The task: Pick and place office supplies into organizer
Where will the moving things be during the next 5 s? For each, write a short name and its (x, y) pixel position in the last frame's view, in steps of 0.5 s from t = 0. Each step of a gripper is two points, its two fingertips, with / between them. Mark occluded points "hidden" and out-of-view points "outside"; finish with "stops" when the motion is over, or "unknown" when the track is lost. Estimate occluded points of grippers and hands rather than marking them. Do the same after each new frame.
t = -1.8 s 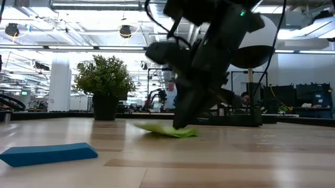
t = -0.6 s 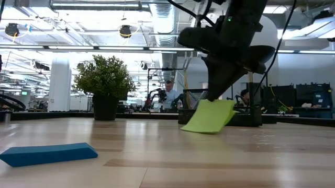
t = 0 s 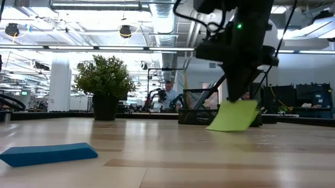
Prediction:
green sticky notes: (234, 115) (237, 125) (237, 125) (237, 125) (237, 125) (237, 125) (236, 124) (231, 122) (226, 117) (246, 73) (245, 79)
robot's right gripper: (231, 102)/(231, 102) (240, 63)/(240, 63) (234, 55)/(234, 55) (280, 13)/(280, 13) (279, 59)/(279, 59) (279, 94)/(271, 91) (265, 132)/(253, 120) (240, 131)/(236, 121) (230, 132)/(229, 129) (247, 80)/(247, 80) (245, 80)/(245, 80)

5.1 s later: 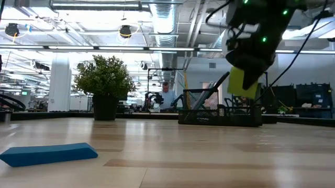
green sticky notes: (243, 83) (238, 115) (238, 117) (238, 120) stops
blue eraser: (49, 154) (49, 154) (49, 154) (49, 154) (49, 154) (49, 154) (49, 154) (49, 154) (53, 152) (57, 150) (65, 148)
robot's left gripper: outside outside outside outside outside (72, 1)/outside (77, 42)/(66, 20) (94, 119)/(78, 107) (67, 150)/(39, 155) (42, 168)/(15, 186) (87, 150)/(86, 153)
robot's right gripper: (244, 87)/(244, 87) (243, 108)/(244, 106) (249, 99)/(248, 95) (232, 28)/(237, 32) outside outside outside outside outside outside outside

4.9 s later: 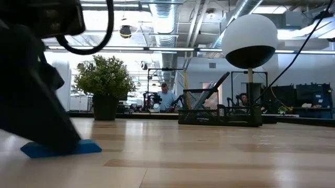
blue eraser: (61, 148) (81, 146) (70, 144) (144, 135) (203, 129) (203, 129) (203, 129) (208, 128) (210, 125) (204, 122) (200, 94)
robot's left gripper: (77, 157)/(74, 162) (86, 153)/(85, 158) (74, 159)/(73, 161) (166, 91)/(168, 91) (201, 83)/(202, 83) (203, 106)/(196, 104) (212, 111)/(205, 108) (213, 137)/(204, 136) (213, 137)/(206, 138) (212, 125)/(213, 125) (212, 78)/(212, 78)

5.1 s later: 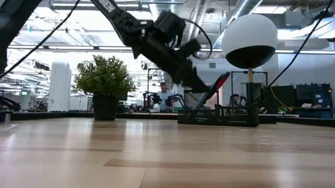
blue eraser: (199, 88) (193, 99) (193, 109) (188, 119) (186, 123) (187, 123) (189, 123) (195, 123) stops
robot's left gripper: (209, 90)/(209, 90) (200, 102)/(201, 103) (200, 102)/(204, 106) (199, 74)/(204, 78) (173, 99)/(174, 100) (179, 107)/(181, 107) (181, 123)/(183, 124) (187, 124)/(188, 123) (197, 117)/(202, 116) (191, 121)/(193, 120) (196, 138)/(200, 139)

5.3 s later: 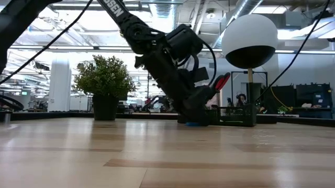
blue eraser: (195, 124) (195, 124) (195, 124) (195, 124) (195, 124) (194, 124) (194, 120) (194, 117) stops
robot's left gripper: (191, 142)/(195, 145) (192, 144)/(198, 144) (192, 144)/(197, 145) (191, 144)/(197, 146) (190, 144)/(196, 146) (192, 145)/(194, 145) (192, 104)/(194, 104) (202, 106)/(203, 106) (200, 103)/(206, 105) (176, 20)/(181, 15) outside

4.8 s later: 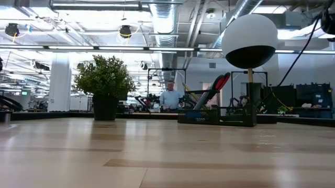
robot's left gripper: outside outside outside outside outside (75, 0)/outside (78, 33)/(68, 19) (77, 37)/(66, 26) stops
robot's right gripper: outside outside outside outside outside/(276, 8) (279, 10)/(273, 18) (270, 38)/(267, 46) stops

